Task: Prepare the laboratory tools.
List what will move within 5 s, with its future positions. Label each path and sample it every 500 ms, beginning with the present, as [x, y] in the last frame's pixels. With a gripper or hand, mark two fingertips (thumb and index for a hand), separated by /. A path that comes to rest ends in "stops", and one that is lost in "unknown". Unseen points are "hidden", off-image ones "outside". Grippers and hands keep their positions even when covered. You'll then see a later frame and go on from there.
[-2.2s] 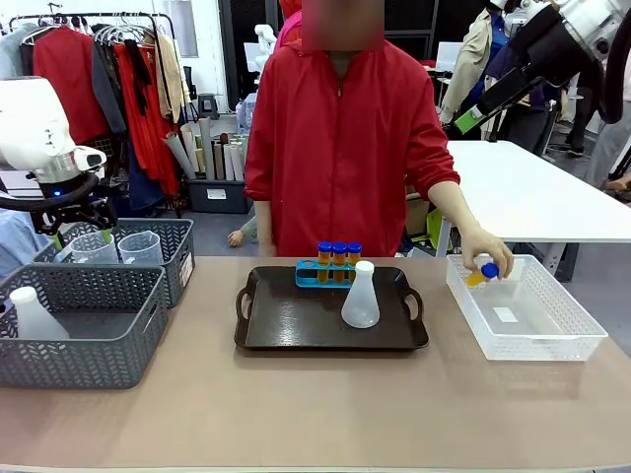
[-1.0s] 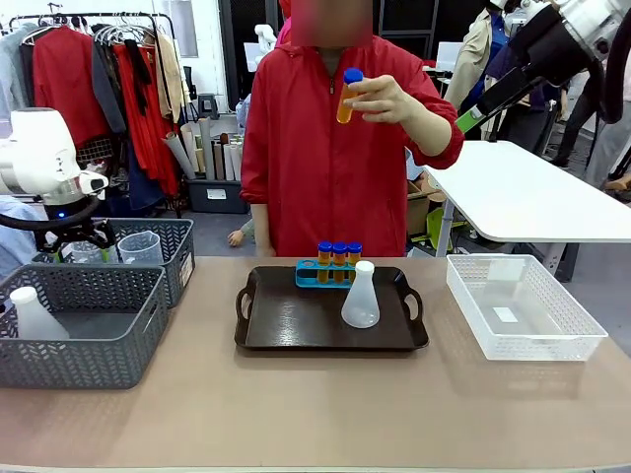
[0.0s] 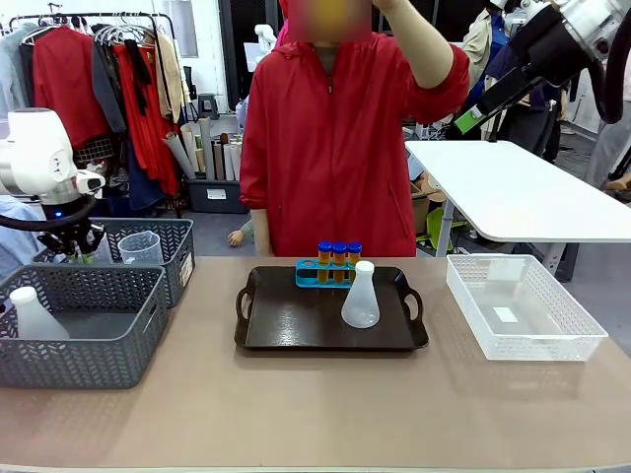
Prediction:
blue-capped test tube with orange liquid: [331, 5] hidden hidden hidden hidden [306, 215] [309, 248] [310, 262] stops
clear plastic measuring cup with handle: [94, 255] [88, 236] [84, 213] [90, 200] [96, 187] [111, 163] [151, 131] [212, 132] [255, 146] [264, 154] [271, 169]
hand on the left: [272, 274]/[267, 287] [272, 275]/[267, 288] [272, 274]/[267, 287] [272, 273]/[267, 285] [272, 271]/[266, 284] [273, 269]/[267, 282] [277, 266]/[272, 280] [286, 267]/[281, 281] [289, 270]/[283, 283] [287, 268]/[282, 281] outside
hand on the right: outside outside outside outside outside [312, 197]/[306, 203] [314, 233]/[308, 238] [319, 235]/[327, 242] [384, 231]/[396, 236] [405, 256]/[411, 269] outside
robot's left gripper: [87, 267]/[79, 267] [83, 249]/[76, 250] [66, 205]/[59, 205] [63, 195]/[56, 194] [67, 195]/[60, 195] [91, 168]/[85, 167] [128, 138]/[123, 136] [188, 140]/[185, 137] [236, 158]/[234, 155] [239, 162]/[237, 159] [248, 179]/[246, 176]

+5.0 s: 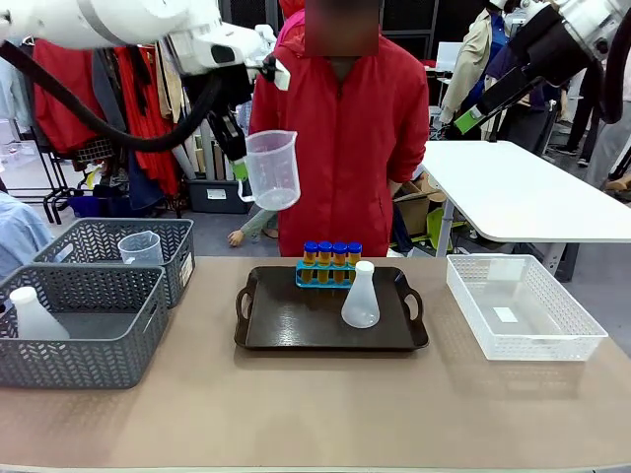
clear plastic measuring cup with handle: [271, 169] [297, 218] [301, 245] [301, 247] [302, 254] [300, 269] [299, 281] [298, 285] stops
robot's left gripper: [248, 179]/[246, 176] [274, 224]/[272, 220] [278, 250]/[277, 246] [277, 251]/[276, 247] [282, 261]/[280, 257] [280, 275]/[278, 272] [279, 288]/[278, 284] [279, 292]/[276, 287] [280, 294]/[273, 278] [278, 277]/[268, 256] [279, 272]/[268, 252]

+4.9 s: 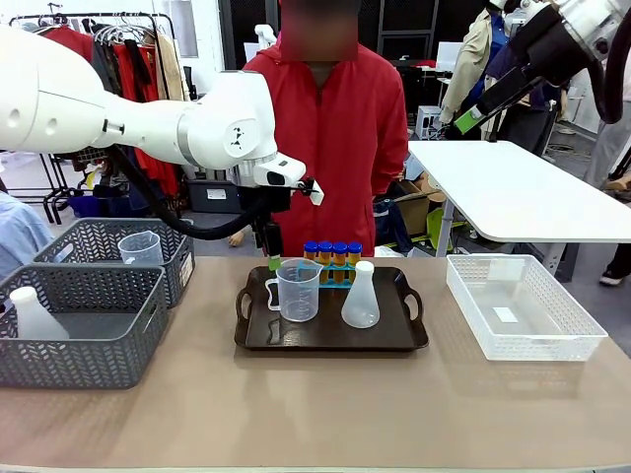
robot's left gripper: [279, 271]/[268, 250] [279, 274]/[268, 254] [277, 254]/[267, 235] [256, 211]/[248, 194] [224, 170]/[219, 154] [204, 137]/[198, 121] [197, 116]/[191, 99] [193, 107]/[186, 90] stops

